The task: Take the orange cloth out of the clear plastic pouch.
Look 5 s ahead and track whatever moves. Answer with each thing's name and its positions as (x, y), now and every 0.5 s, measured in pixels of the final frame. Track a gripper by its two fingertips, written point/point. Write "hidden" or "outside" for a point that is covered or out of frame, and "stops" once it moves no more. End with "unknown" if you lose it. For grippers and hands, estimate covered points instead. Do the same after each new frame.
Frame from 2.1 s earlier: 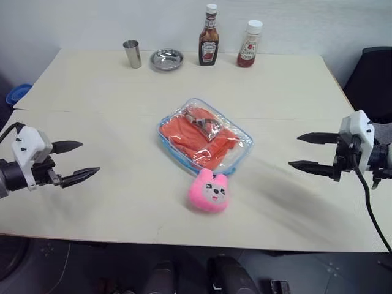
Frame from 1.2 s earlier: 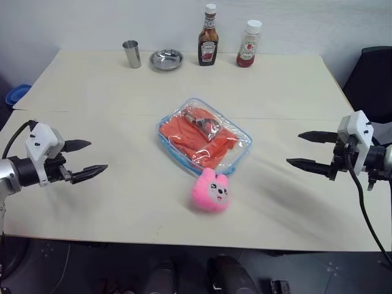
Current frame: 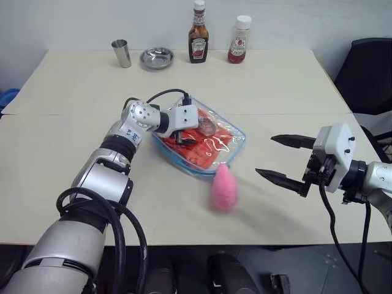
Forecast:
clear plastic pouch with blue trim: (197, 137) (197, 137) (196, 138) (206, 138) (203, 138) stops
orange cloth: (191, 136) (191, 136) (190, 137) (199, 137) (196, 137) stops
pink plush charm: (224, 188) (244, 183) (244, 184) (251, 186) stops
keychain in clear wrapper: (198, 124) (195, 124) (195, 123) (204, 124) (201, 124) (191, 122) (135, 116) (57, 125) (49, 141) (41, 158) (35, 165)
left gripper: (205, 122)/(197, 142) (185, 118)/(184, 123) (98, 129)/(103, 136) (169, 120)/(170, 133) (205, 123)/(202, 133) (195, 123)/(194, 128) (136, 116)/(136, 119) (68, 125)/(69, 129) (102, 127)/(103, 138) (136, 129)/(137, 147) (165, 130)/(162, 145)
right gripper: (271, 138)/(255, 170) (268, 135)/(254, 167) (233, 135)/(228, 169) (243, 140)/(234, 171) (258, 143)/(243, 174) (261, 142)/(245, 173) (247, 140)/(237, 171) (232, 137)/(226, 170) (236, 141)/(229, 173) (240, 144)/(232, 176) (250, 148)/(237, 179)

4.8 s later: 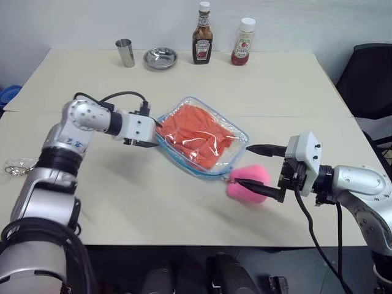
clear plastic pouch with blue trim: (202, 138) (202, 138) (200, 140) (186, 152) (179, 150) (178, 151) stops
orange cloth: (195, 137) (195, 137) (192, 138) (180, 151) (173, 149) stops
pink plush charm: (249, 184) (249, 184) (249, 184) (257, 191) (248, 186) (246, 188) (243, 189) (231, 196) (215, 207) (216, 208) (221, 205)
left gripper: (163, 126)/(159, 145) (168, 135)/(165, 146) (164, 140)/(164, 145) (157, 171)/(158, 175) (156, 173)/(156, 176) (154, 174)/(157, 185) (156, 172)/(159, 186) (163, 170)/(167, 185) (175, 171)/(177, 187) (202, 191)/(199, 206) (214, 201)/(209, 215)
right gripper: (246, 148)/(234, 179) (257, 147)/(243, 178) (257, 152)/(243, 182) (252, 159)/(240, 190) (252, 160)/(241, 190) (261, 176)/(247, 194) (261, 189)/(251, 196) (247, 199)/(240, 206) (228, 207)/(219, 221) (240, 194)/(233, 220) (244, 165)/(239, 194)

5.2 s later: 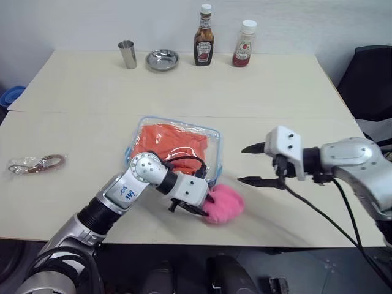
clear plastic pouch with blue trim: (176, 153) (177, 152) (177, 152) (180, 151) (192, 147) (192, 151) (195, 151) (195, 151) (199, 150) (208, 148) (210, 153)
orange cloth: (171, 151) (172, 151) (172, 151) (174, 151) (186, 147) (186, 151) (189, 151) (189, 151) (193, 150) (202, 149) (203, 153)
pink plush charm: (222, 204) (211, 202) (197, 200) (174, 193) (111, 164) (120, 167) (128, 163) (129, 162) (133, 165) (148, 171) (152, 172)
left gripper: (214, 202)/(209, 215) (198, 202)/(195, 209) (181, 198)/(180, 204) (155, 191)/(155, 195) (89, 170)/(91, 174) (103, 175)/(105, 179) (130, 147)/(137, 160) (162, 160)/(165, 175) (175, 162)/(175, 172) (189, 156)/(190, 159) (193, 162)/(194, 165)
right gripper: (241, 151)/(237, 179) (230, 158)/(229, 178) (225, 164)/(225, 175) (223, 169)/(224, 171) (236, 167)/(238, 170) (235, 165)/(238, 177) (239, 162)/(240, 187) (239, 168)/(238, 196) (237, 173)/(235, 200) (228, 172)/(226, 192) (209, 169)/(208, 177)

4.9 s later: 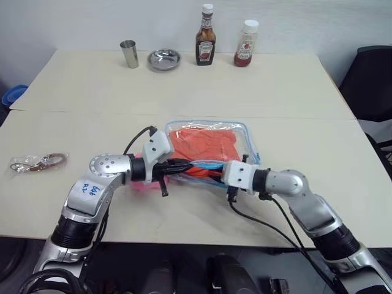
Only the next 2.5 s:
clear plastic pouch with blue trim: (210, 153) (212, 153) (209, 151) (215, 153) (207, 146) (201, 157)
orange cloth: (203, 153) (204, 153) (202, 151) (212, 157) (237, 194) (294, 151)
pink plush charm: (151, 171) (155, 173) (159, 174) (164, 175) (156, 169) (148, 177)
left gripper: (192, 162)/(193, 165) (197, 162)/(198, 165) (201, 156)/(203, 160) (203, 149)/(205, 153) (184, 144)/(186, 147) (174, 175)/(175, 179)
right gripper: (209, 169)/(209, 176) (208, 168)/(206, 178) (202, 164)/(206, 176) (216, 176)/(217, 181) (255, 204)/(258, 208) (300, 170)/(299, 174)

